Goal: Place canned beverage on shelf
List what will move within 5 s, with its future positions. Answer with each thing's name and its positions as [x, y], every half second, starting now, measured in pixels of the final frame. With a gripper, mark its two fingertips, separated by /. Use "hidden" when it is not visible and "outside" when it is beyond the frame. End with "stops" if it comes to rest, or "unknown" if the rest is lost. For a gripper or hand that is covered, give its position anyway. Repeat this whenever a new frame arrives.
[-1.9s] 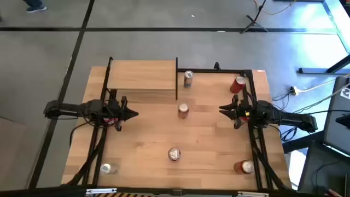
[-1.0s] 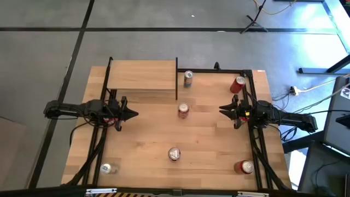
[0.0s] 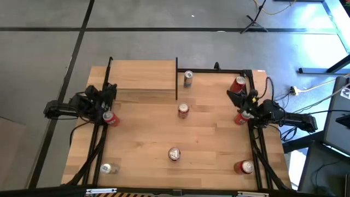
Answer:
robot's left gripper: [118, 85]/[117, 85] [138, 85]/[138, 85] [162, 81]/[163, 83] [176, 80]/[181, 88] [185, 96]/[192, 103] [181, 97]/[190, 102] [179, 100]/[188, 104] [146, 96]/[155, 103] [125, 98]/[130, 108] [111, 107]/[115, 117] [108, 111]/[111, 121]
robot's right gripper: [227, 91]/[227, 90] [228, 91]/[228, 90] [227, 93]/[227, 92] [225, 96]/[225, 95] [224, 99]/[223, 97] [222, 104]/[221, 102] [220, 107]/[220, 105] [220, 107]/[220, 105] [221, 105]/[220, 103] stops

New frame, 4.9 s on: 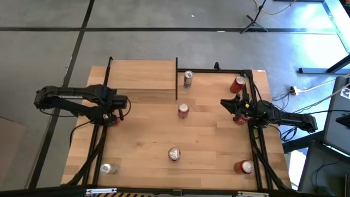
red soda can with blue label: [112, 119] [113, 119] [117, 118] [133, 110] [142, 84] [130, 65] [121, 64] [122, 66] [122, 67] stops
robot's left gripper: [109, 111]/[112, 121] [108, 112]/[110, 122] [112, 113]/[114, 120] [129, 102]/[132, 109] [134, 77]/[138, 84] [118, 55]/[123, 62] [114, 59]/[119, 64] [115, 60]/[121, 65] [115, 63]/[121, 67] [115, 61]/[121, 65] [115, 64]/[122, 68]

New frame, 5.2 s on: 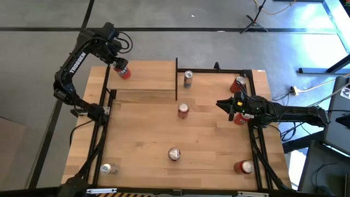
robot's left gripper: [115, 64]/[123, 69] [115, 58]/[124, 63] [136, 61]/[140, 70] [152, 79]/[155, 91] [169, 109]/[172, 120] [175, 106]/[179, 116] [176, 107]/[180, 117] [177, 110]/[181, 120] stops
robot's right gripper: [216, 104]/[217, 102] [216, 104]/[217, 102] [216, 103]/[217, 101] [216, 109]/[215, 107] [230, 110]/[230, 107] [227, 103]/[227, 100] [240, 110]/[244, 103] [241, 118]/[248, 106] [241, 117]/[248, 105] [244, 121]/[251, 110] [242, 119]/[246, 112]

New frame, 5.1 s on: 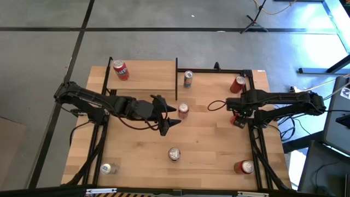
red soda can with blue label: [238, 118] [216, 124] [194, 130] [185, 131] [185, 131] [185, 131] [185, 131] [186, 131] stops
robot's left gripper: [177, 111]/[181, 121] [167, 122]/[171, 133] [156, 129]/[158, 140] [154, 132]/[156, 144] [155, 132]/[158, 144] [175, 128]/[180, 139] [188, 126]/[192, 136] stops
robot's right gripper: [239, 120]/[243, 113] [218, 127]/[221, 119] [195, 132]/[199, 124] [186, 136]/[191, 128] [184, 135]/[191, 123] [210, 130]/[215, 116] [230, 136]/[232, 123] [229, 134]/[233, 121] stops

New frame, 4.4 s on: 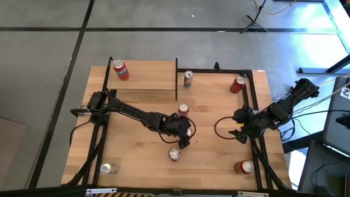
red soda can with blue label: [187, 132] [188, 132] [188, 131] [189, 131] [189, 131] [183, 129] [162, 114] [134, 95] [121, 83] [118, 82] [118, 81]
robot's left gripper: [185, 127]/[189, 137] [186, 126]/[191, 136] [188, 126]/[193, 136] [187, 126]/[194, 137] [187, 124]/[193, 134] [185, 125]/[189, 133] [161, 106]/[166, 115] [130, 87]/[137, 94] [117, 80]/[125, 86] [116, 80]/[123, 85] [116, 74]/[122, 80]
robot's right gripper: [228, 132]/[232, 120] [228, 132]/[232, 120] [228, 132]/[232, 120] [228, 132]/[232, 119] [227, 132]/[231, 119] [227, 132]/[231, 119] [223, 130]/[227, 118] [222, 126]/[226, 114] [221, 124]/[226, 112] [220, 125]/[224, 113] [217, 122]/[223, 111]

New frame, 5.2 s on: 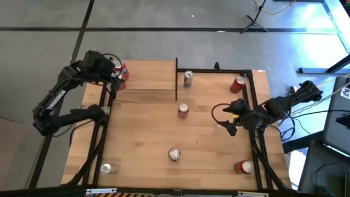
robot's left gripper: [117, 74]/[123, 80] [116, 72]/[122, 77] [114, 69]/[123, 77] [112, 59]/[121, 66] [128, 69]/[133, 76] [158, 95]/[162, 104] [170, 129]/[175, 140] [171, 137]/[180, 150] [171, 147]/[182, 156] [169, 148]/[180, 157] [169, 149]/[178, 158]

